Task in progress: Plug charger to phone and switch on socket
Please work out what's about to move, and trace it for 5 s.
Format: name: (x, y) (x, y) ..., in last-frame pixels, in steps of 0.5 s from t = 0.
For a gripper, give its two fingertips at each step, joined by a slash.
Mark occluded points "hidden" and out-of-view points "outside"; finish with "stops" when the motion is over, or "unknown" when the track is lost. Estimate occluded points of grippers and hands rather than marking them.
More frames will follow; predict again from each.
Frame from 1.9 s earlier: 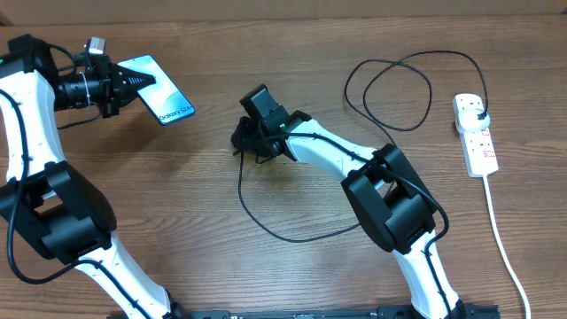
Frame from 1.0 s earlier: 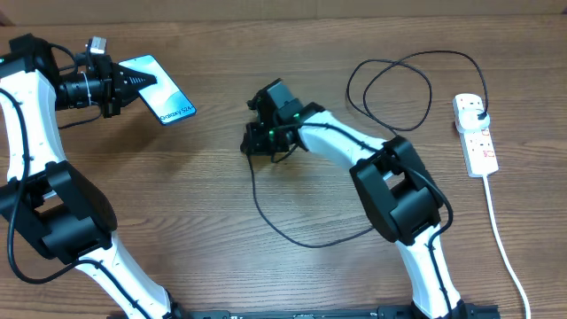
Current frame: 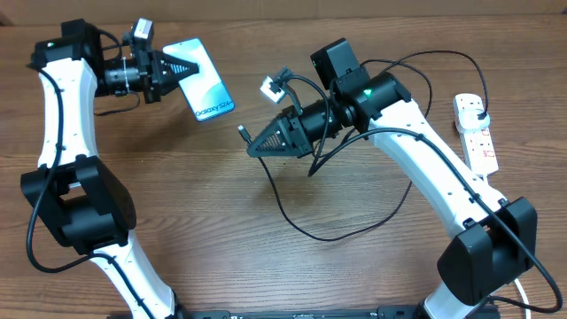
blue-screen smartphone: (199, 79) (202, 69) (202, 66) (202, 65) (205, 65) (207, 65) stops
black charger cable plug: (244, 134) (234, 112) (230, 109) (225, 111) (229, 107) stops
robot's left gripper: (198, 67)/(198, 66) (200, 56)/(199, 56) (199, 54)/(199, 53) (199, 53)/(199, 53) (203, 53)/(203, 53) (203, 53)/(203, 53) (210, 54)/(210, 54) stops
robot's right gripper: (251, 149)/(251, 149) (239, 124)/(239, 124) (232, 125)/(232, 125) (231, 128)/(231, 128) (235, 122)/(235, 122) stops

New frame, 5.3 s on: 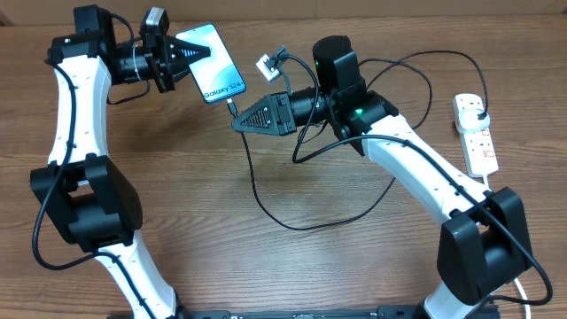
blue-screen smartphone: (211, 63) (212, 63) (214, 64) (214, 63) (215, 63) (220, 63) (226, 64) (231, 65) stops
black charger cable plug: (232, 106) (234, 105) (235, 105) (234, 105) (234, 105) (238, 106) (243, 107) (246, 108) stops
robot's left gripper: (209, 52)/(209, 52) (211, 52)/(211, 52) (212, 52)/(212, 52) (213, 52)/(213, 52) (215, 51)/(215, 51) (217, 52)/(217, 51) (228, 53)/(228, 53) (232, 53)/(231, 53) stops
robot's right gripper: (237, 124)/(237, 124) (240, 121)/(240, 121) (240, 121)/(240, 121) (239, 122)/(239, 122) (238, 123)/(238, 123) (241, 121)/(241, 121) (243, 123)/(243, 123) (243, 124)/(243, 124) (246, 122)/(246, 122) (250, 121)/(250, 121) (251, 120)/(251, 120)

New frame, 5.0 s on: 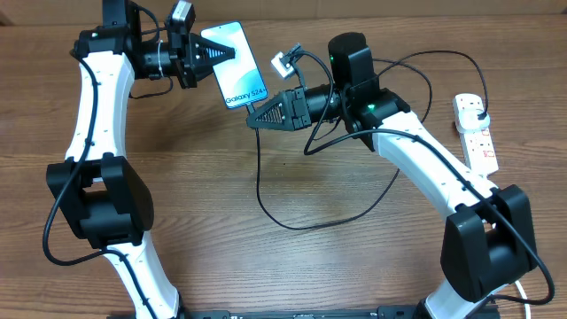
blue-screen smartphone: (235, 65) (235, 69) (233, 83) (228, 104) (227, 121) (231, 141) (233, 147) (235, 150) (237, 152) (239, 156) (238, 157)
black charger cable plug: (250, 108) (251, 113) (248, 127) (238, 149) (235, 163) (240, 180) (243, 184) (245, 186) (248, 188) (249, 191) (248, 193)
robot's left gripper: (234, 53)/(234, 53) (236, 54)/(236, 54) (235, 73)/(235, 72) (228, 94)/(229, 93) (226, 112)/(227, 112) (231, 135)/(231, 135) (232, 139)/(232, 139) (234, 142)/(234, 141) (236, 144)/(236, 144) (237, 148)/(238, 148) (234, 153)/(238, 149)
robot's right gripper: (251, 120)/(251, 120) (257, 109)/(260, 108) (257, 110)/(262, 111) (259, 112)/(265, 114) (272, 118)/(288, 124) (275, 121)/(293, 128) stops

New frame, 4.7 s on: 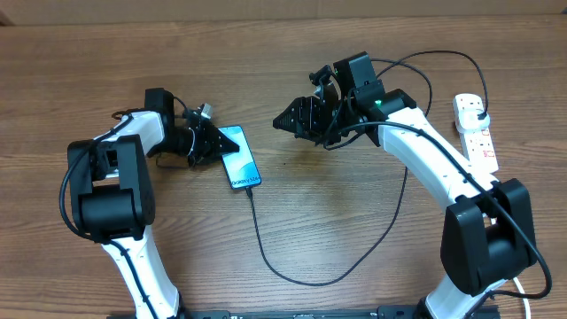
robot's left gripper: (234, 152)/(238, 149) (233, 153)/(238, 149) (231, 154)/(238, 148) (223, 157)/(232, 150) (217, 157)/(227, 150) (204, 158)/(216, 151) (169, 120)/(184, 114) (135, 64)/(170, 52) (131, 73)/(178, 55) stops
robot's right gripper: (277, 125)/(296, 132) (277, 125)/(296, 132) (277, 125)/(296, 131) (277, 125)/(296, 131) (277, 125)/(296, 131) (277, 126)/(296, 131) (291, 134)/(310, 136) (368, 101)/(368, 101) (490, 97)/(490, 97) (524, 112)/(524, 112) (518, 123)/(518, 123)

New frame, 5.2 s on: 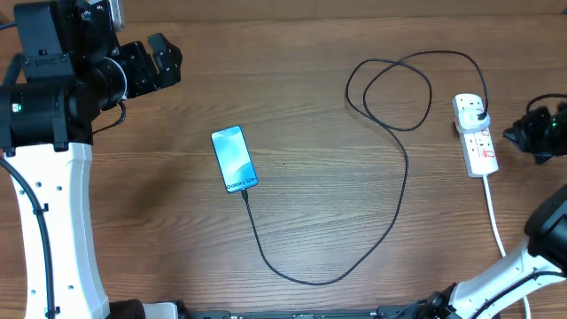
robot's right gripper: (507, 134)/(507, 134) (506, 131)/(506, 131) (495, 125)/(495, 125) (489, 131)/(489, 131) (488, 131)/(488, 131) (486, 131)/(486, 131) stops

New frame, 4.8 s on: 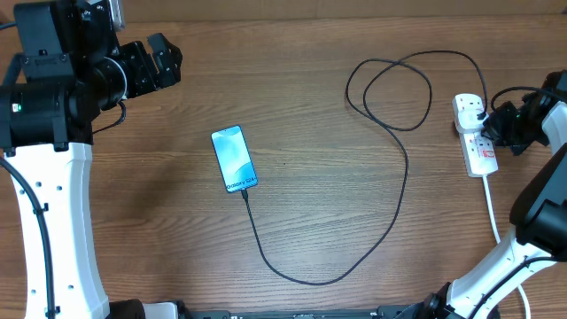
robot's right gripper: (482, 135)/(482, 135) (487, 132)/(487, 132) (535, 107)/(536, 108) (529, 90)/(531, 91) (434, 92)/(446, 93) (401, 95)/(440, 106) (404, 91)/(444, 102) (427, 93)/(480, 97) (412, 153)/(467, 141) (388, 183)/(435, 167) (385, 189)/(432, 173)

